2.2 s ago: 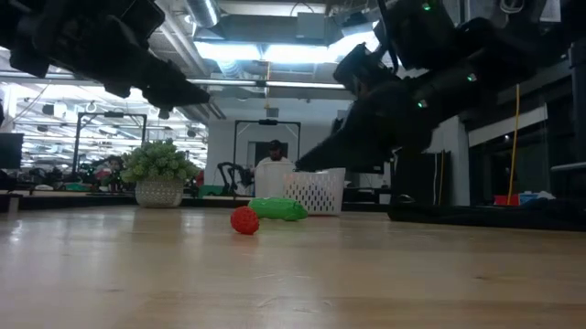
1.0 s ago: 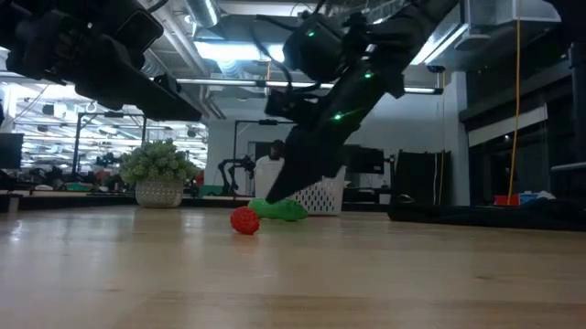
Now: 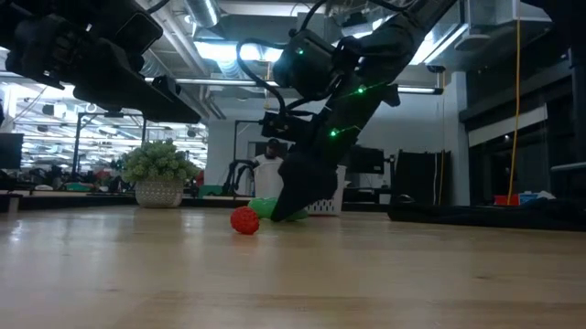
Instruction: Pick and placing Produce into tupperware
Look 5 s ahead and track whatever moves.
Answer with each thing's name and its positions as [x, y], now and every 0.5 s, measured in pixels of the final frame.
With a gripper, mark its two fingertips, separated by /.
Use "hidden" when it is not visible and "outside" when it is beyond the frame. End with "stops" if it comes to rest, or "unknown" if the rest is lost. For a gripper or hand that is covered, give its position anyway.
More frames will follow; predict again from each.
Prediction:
green toy cucumber: [277, 209] [276, 207] [274, 188] [279, 111] [312, 83] [312, 97] [312, 112] [311, 128] [309, 149] [313, 175] [313, 176]
robot's left gripper: [197, 119]/[171, 109] [197, 119]/[171, 109] [197, 119]/[171, 108] [197, 119]/[171, 108] [205, 104]/[180, 91] stops
robot's right gripper: [277, 221]/[283, 209] [279, 218]/[282, 212] [278, 197]/[281, 193] [278, 117]/[281, 117] [319, 86]/[321, 90] [328, 105]/[332, 108] [321, 110]/[326, 113] [308, 131]/[315, 133] [306, 149]/[313, 151] [317, 176]/[324, 177] [307, 172]/[316, 174]

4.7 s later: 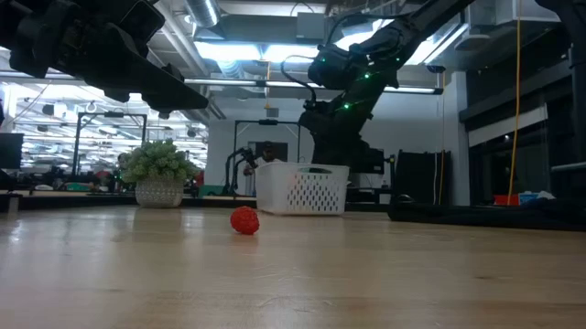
robot's left gripper: [206, 103]/[181, 90] [206, 103]/[181, 90] [206, 103]/[181, 90] [203, 102]/[177, 89] [202, 101]/[175, 85] [236, 121]/[208, 106] [247, 171]/[220, 167] [246, 182]/[221, 178] [242, 218]/[216, 226] [251, 226]/[226, 235] [251, 226]/[234, 232]
robot's right gripper: [314, 175]/[321, 176] [307, 172]/[317, 174] [291, 147]/[301, 150] [295, 125]/[303, 126] [330, 101]/[331, 105] [342, 106]/[339, 110] [352, 104]/[345, 109] stops

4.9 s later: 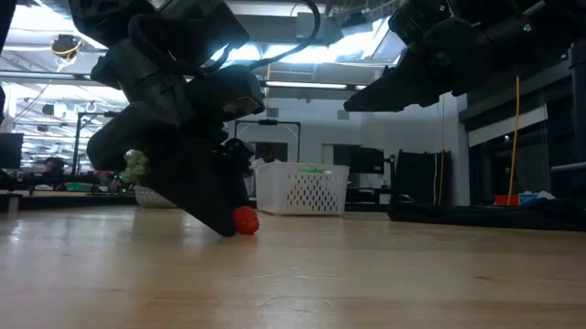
red toy berry: [244, 220] [248, 220] [250, 208] [252, 108] [240, 79] [240, 83] [250, 96] [280, 116] [279, 120] [280, 128] [277, 160]
robot's left gripper: [250, 226]/[231, 233] [251, 225]/[244, 228] [248, 225]/[242, 226] [254, 118]/[250, 115] [245, 72]/[242, 68] [241, 81]/[239, 77] [246, 105]/[248, 102] [282, 118]/[285, 117] [280, 124]/[283, 124] [277, 128]/[279, 127] [278, 164]/[280, 164]
robot's right gripper: [352, 103]/[345, 108] [352, 104]/[345, 108] [352, 104]/[345, 109] [352, 104]/[345, 108] [348, 96]/[342, 101] [329, 89]/[331, 95] [329, 101]/[334, 104] [331, 108]/[336, 110] [334, 116]/[339, 117] [334, 118]/[340, 120] [336, 121]/[341, 122]

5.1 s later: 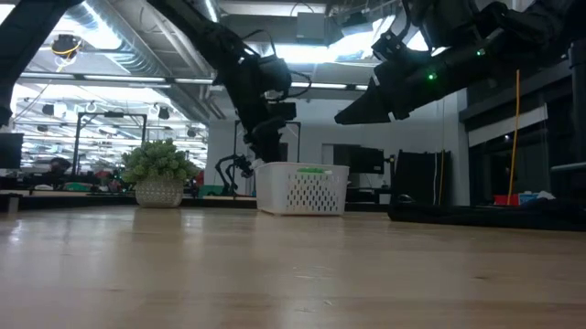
robot's left gripper: [278, 168]/[280, 168] [275, 170]/[279, 171] [288, 124]/[289, 119] [221, 62]/[219, 56] [175, 65]/[173, 60] [173, 79]/[171, 76] [173, 82]/[172, 81] stops
robot's right gripper: [336, 121]/[341, 122] [336, 122]/[341, 123] [342, 122]/[346, 123] [341, 118]/[345, 120] [341, 117]/[345, 120] [338, 103]/[340, 110] [380, 34]/[377, 44] [451, 49]/[442, 58] [452, 75]/[442, 86] [453, 68]/[443, 78] [467, 70]/[453, 80]

